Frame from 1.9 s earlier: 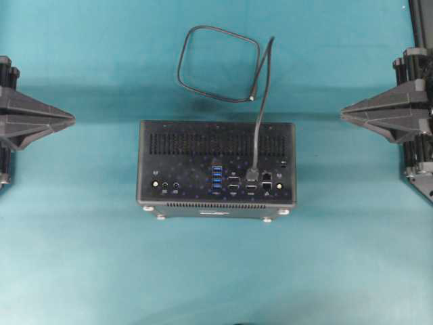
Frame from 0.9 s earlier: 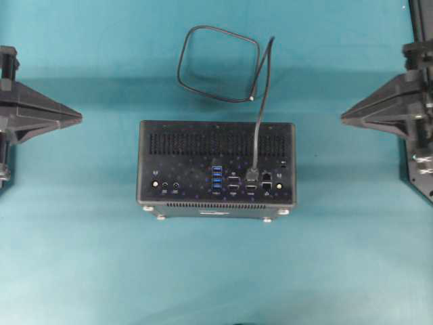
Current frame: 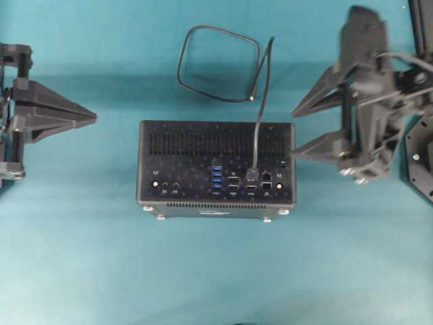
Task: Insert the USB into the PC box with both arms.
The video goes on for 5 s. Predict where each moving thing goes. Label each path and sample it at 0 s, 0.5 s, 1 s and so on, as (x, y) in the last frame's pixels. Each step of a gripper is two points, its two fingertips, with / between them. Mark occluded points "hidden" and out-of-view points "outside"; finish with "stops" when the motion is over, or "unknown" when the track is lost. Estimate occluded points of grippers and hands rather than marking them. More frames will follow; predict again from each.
black USB cable: (237, 91) (237, 91) (237, 91) (237, 91) (236, 89) (233, 86) (231, 83) (225, 83) (222, 84) stops
robot's right gripper: (295, 158)/(296, 114) (277, 184)/(276, 141) (257, 192)/(257, 150) (254, 194)/(254, 155) (251, 186)/(252, 156) (253, 175)/(253, 169) (235, 163)/(235, 157) (214, 159)/(214, 153) (214, 162)/(214, 156) (221, 165)/(221, 159) (221, 168)/(221, 163)

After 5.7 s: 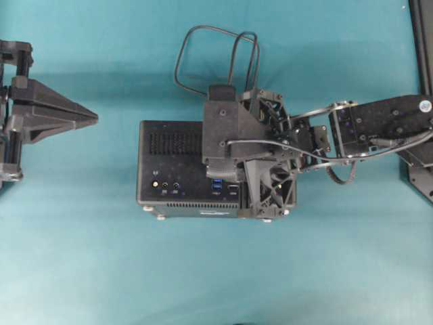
robot's right gripper: (219, 169)/(219, 164) (219, 174)/(219, 159) (217, 183)/(217, 141) (216, 166)/(216, 145) (223, 164)/(223, 159) (224, 156)/(224, 152) (223, 166)/(223, 162) (222, 159)/(223, 154) (225, 171)/(225, 166) (227, 161)/(227, 156) (228, 172)/(228, 168)

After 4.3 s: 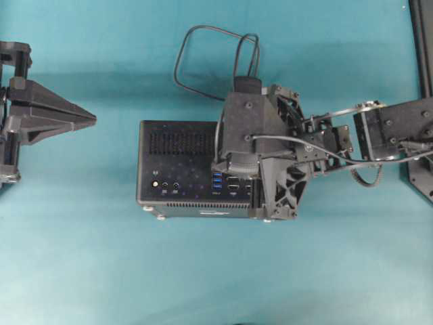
robot's left gripper: (96, 119)/(95, 122) (96, 119)/(95, 122) (96, 119)/(95, 122) (96, 119)/(95, 122) (94, 119)/(94, 122) (93, 123)/(93, 126) (94, 133)/(94, 136) (94, 138)/(93, 141) stops
robot's right gripper: (227, 165)/(228, 161) (228, 169)/(228, 164) (227, 169)/(227, 164) (227, 169)/(227, 162) (232, 179)/(234, 155) (237, 172)/(238, 144) (242, 167)/(244, 138) (254, 161)/(255, 131) (264, 164)/(264, 134) (283, 160)/(282, 129) (315, 153)/(313, 123)

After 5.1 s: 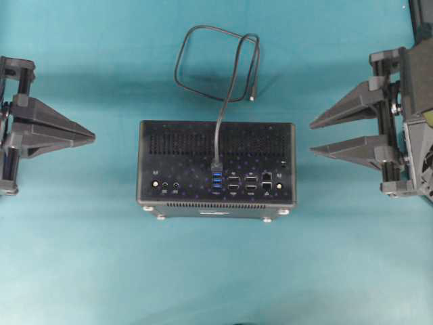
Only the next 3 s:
robot's right gripper: (317, 154)/(316, 123) (333, 152)/(331, 123) (341, 151)/(339, 121) (343, 152)/(340, 123) (350, 150)/(347, 121) stops

